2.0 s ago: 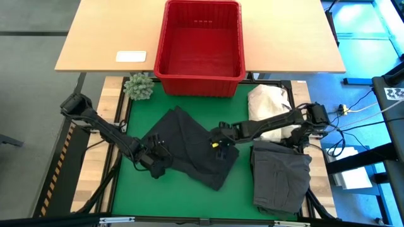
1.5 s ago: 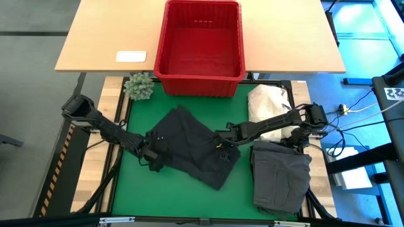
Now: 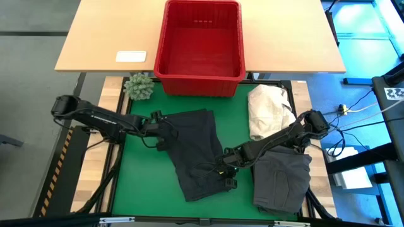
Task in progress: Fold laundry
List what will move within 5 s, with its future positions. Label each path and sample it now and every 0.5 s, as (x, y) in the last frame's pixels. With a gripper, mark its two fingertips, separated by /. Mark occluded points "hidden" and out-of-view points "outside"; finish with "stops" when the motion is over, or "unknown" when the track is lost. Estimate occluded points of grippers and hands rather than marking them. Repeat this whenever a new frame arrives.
left gripper: (172, 136)/(172, 138) (175, 147)/(175, 149) (179, 159)/(179, 161) (181, 166)/(181, 168) (179, 167)/(178, 169) (173, 164)/(173, 166) stops
right gripper: (216, 170)/(217, 173) (211, 166)/(212, 168) (205, 151)/(206, 154) (203, 143)/(204, 146) (204, 145)/(205, 147) (208, 151)/(208, 153) (206, 150)/(207, 153) (202, 149)/(203, 152) (201, 154)/(202, 156) (201, 156)/(201, 158) (204, 160)/(204, 162)

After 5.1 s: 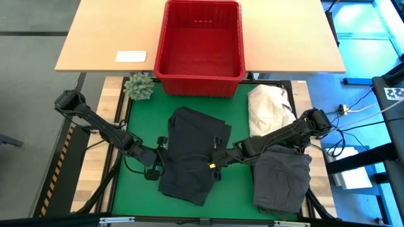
left gripper: (174, 161)/(173, 163) (174, 161)/(173, 163) (173, 159)/(173, 161) (170, 154)/(169, 156) (168, 152)/(168, 154) (166, 150)/(166, 151) (165, 149)/(165, 151) (165, 149)/(165, 151) (166, 149)/(165, 152) (166, 152)/(164, 157) (167, 155)/(163, 163)
right gripper: (205, 161)/(205, 163) (207, 164)/(208, 166) (209, 161)/(210, 164) (214, 157)/(215, 160) (214, 157)/(215, 160) (214, 157)/(215, 160) (214, 157)/(215, 160) (215, 156)/(215, 159) (216, 156)/(217, 163) (215, 158)/(217, 166) (214, 160)/(217, 168)

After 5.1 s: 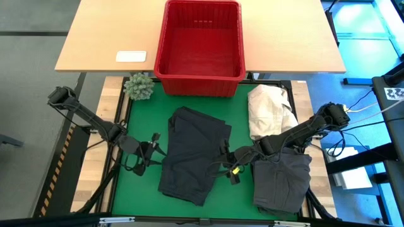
left gripper: (167, 156)/(162, 164) (167, 157)/(163, 166) (169, 160)/(165, 171) (169, 166)/(164, 176) (168, 173)/(162, 181) (168, 179)/(160, 187) (169, 179)/(160, 186) (168, 181)/(159, 189) stops
right gripper: (213, 160)/(217, 169) (213, 164)/(217, 174) (211, 172)/(216, 182) (209, 174)/(214, 185) (204, 180)/(209, 190) (201, 186)/(206, 196) (199, 188)/(204, 197) (199, 191)/(204, 200) (198, 191)/(203, 200) (196, 190)/(200, 198) (195, 192)/(198, 198)

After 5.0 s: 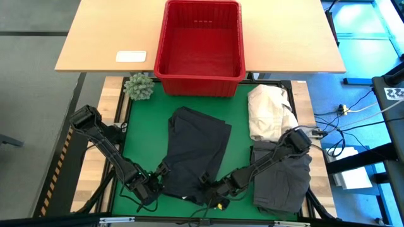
left gripper: (169, 183)/(161, 190) (169, 183)/(162, 190) (165, 183)/(158, 190) (160, 183)/(155, 190) (162, 183)/(156, 189) (163, 183)/(158, 189) (162, 184)/(159, 188) (162, 184)/(160, 186) (162, 183)/(161, 185) stops
right gripper: (195, 192)/(198, 198) (194, 192)/(196, 195) (193, 190)/(194, 192) (192, 189)/(193, 190) stops

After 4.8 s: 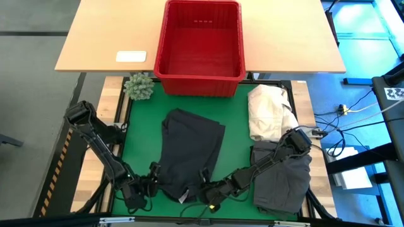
dark navy pants: (189, 153) (190, 151) (190, 149) (191, 145) (192, 140) (192, 137) (191, 135) stops
left gripper: (163, 183)/(162, 185) (164, 177)/(163, 179) (164, 171)/(164, 173) (168, 165)/(168, 167) (172, 156)/(171, 158) (173, 151)/(172, 153) (173, 149)/(173, 151) stops
right gripper: (194, 190)/(195, 192) (197, 184)/(198, 186) (200, 179)/(201, 181) (205, 170)/(205, 172) (208, 161)/(208, 163) (209, 156)/(209, 158) (209, 155)/(209, 157) (208, 154)/(208, 156) (206, 150)/(206, 152) stops

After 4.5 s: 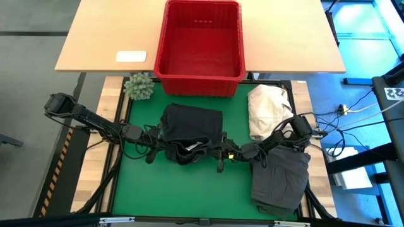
left gripper: (174, 146)/(173, 148) (174, 146)/(173, 148) (174, 146)/(173, 148) (174, 146)/(173, 148) (174, 144)/(173, 146) (175, 142)/(174, 144) (175, 139)/(175, 141) stops
right gripper: (206, 150)/(206, 152) (205, 150)/(205, 152) (204, 151)/(204, 152) (204, 150)/(204, 152) (204, 147)/(204, 149) (205, 144)/(204, 146) (205, 140)/(204, 142) (201, 141)/(200, 143) stops

